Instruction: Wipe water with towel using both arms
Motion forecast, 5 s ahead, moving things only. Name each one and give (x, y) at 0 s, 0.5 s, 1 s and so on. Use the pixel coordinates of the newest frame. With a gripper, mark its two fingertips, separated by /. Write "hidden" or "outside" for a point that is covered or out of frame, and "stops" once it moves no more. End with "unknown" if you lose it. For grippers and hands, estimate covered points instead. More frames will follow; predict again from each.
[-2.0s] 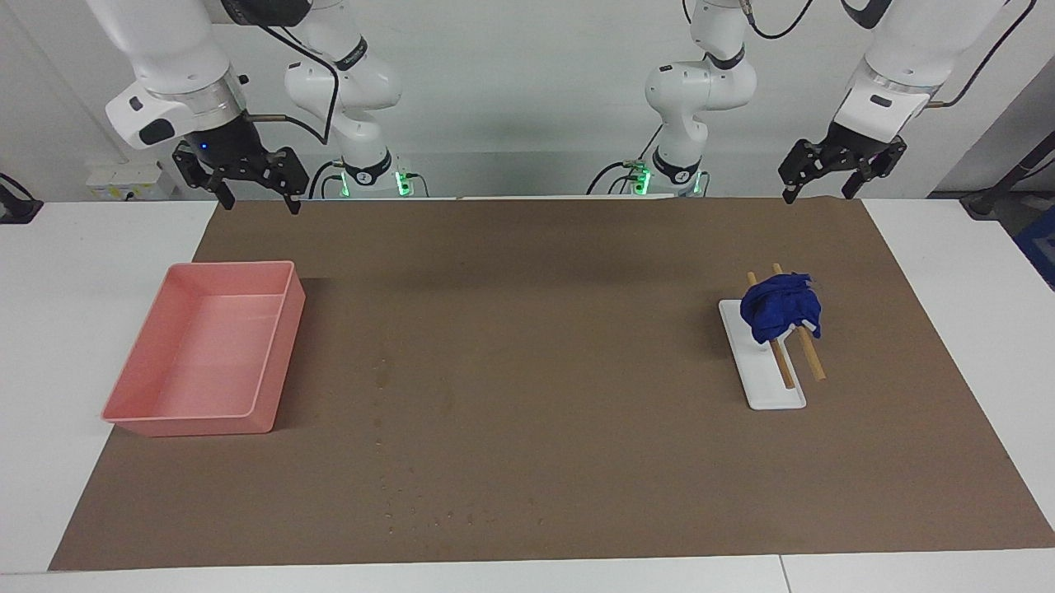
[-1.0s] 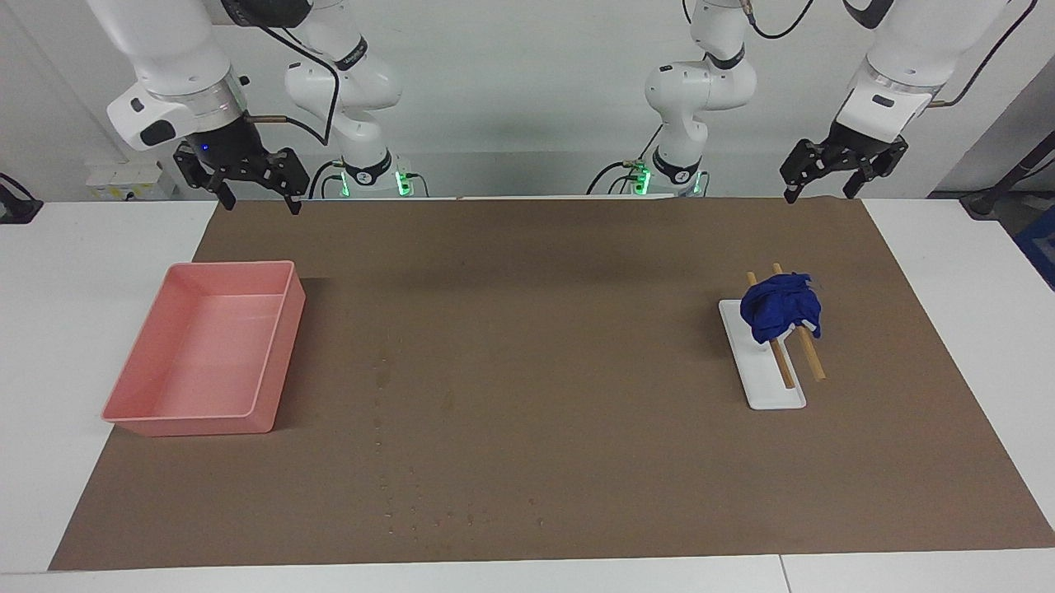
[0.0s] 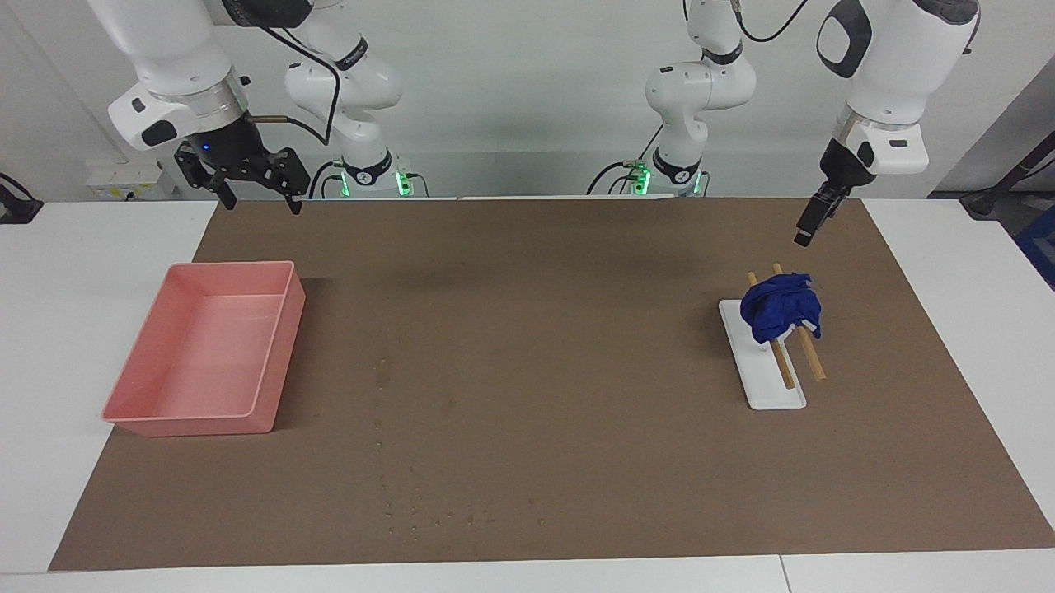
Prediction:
blue towel: (781, 306) (781, 306) (781, 306) (781, 306) (777, 306) (769, 304) (716, 290) (618, 266) (548, 242) (517, 226) (508, 223)
robot's left gripper: (803, 242)/(826, 215) (818, 274)/(809, 241) (816, 306)/(795, 274) (807, 316)/(787, 283) (795, 319)/(781, 292) (780, 309)/(775, 298) (738, 295)/(734, 285) (632, 269)/(627, 260) (546, 240)/(541, 232) (526, 224)/(519, 217) (516, 221)/(510, 213)
robot's right gripper: (234, 205)/(295, 210) (235, 205)/(296, 209) (236, 205)/(297, 209) (236, 205)/(297, 209) (236, 205)/(297, 209) (236, 205)/(297, 210) (237, 204)/(298, 211) (260, 202)/(315, 213) (366, 189)/(404, 210) (437, 186)/(457, 217) (475, 192)/(492, 223)

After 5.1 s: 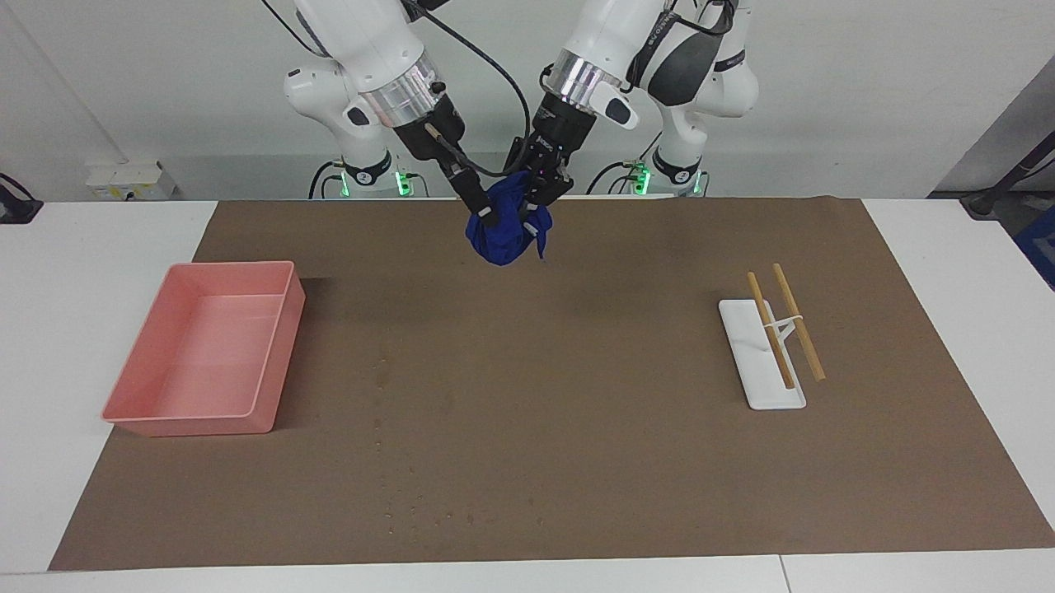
blue towel: (508, 222) (506, 221) (506, 219) (508, 225) (501, 238) (440, 279) (388, 384) (393, 444) (393, 430) (384, 383) (380, 333)
robot's left gripper: (516, 221)/(510, 213) (515, 218)/(508, 211) (511, 213)/(504, 206) (512, 214)/(506, 207) (575, 246)/(549, 221) (700, 279)/(674, 243) (798, 270)/(794, 236) (801, 251)/(834, 229) (810, 249)/(853, 231) (800, 248)/(844, 231) (797, 237)/(845, 224)
robot's right gripper: (476, 194)/(493, 224) (480, 207)/(495, 234) (483, 223)/(492, 242) (486, 229)/(489, 235) (479, 233)/(482, 237) (414, 277)/(417, 280) (368, 391)/(372, 394) (373, 459)/(378, 462) (373, 431)/(377, 433) (366, 375)/(370, 378) (362, 326)/(366, 329)

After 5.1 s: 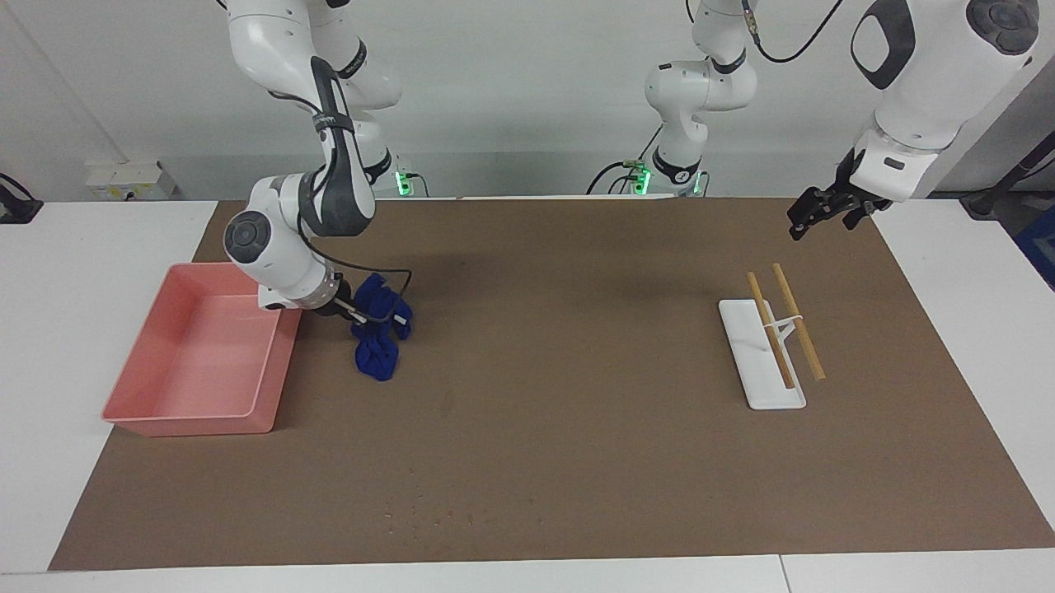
blue towel: (379, 326) (347, 285) (307, 268) (250, 268) (219, 282) (226, 300) (232, 308) stops
robot's right gripper: (361, 319)/(365, 322) (334, 279)/(338, 282) (274, 263)/(279, 266) (216, 267)/(221, 269) (192, 284)/(197, 285) (182, 293)/(204, 298) (167, 259)/(219, 268) (236, 225)/(292, 233) (235, 223)/(295, 229) (238, 220)/(298, 225) (231, 215)/(289, 221)

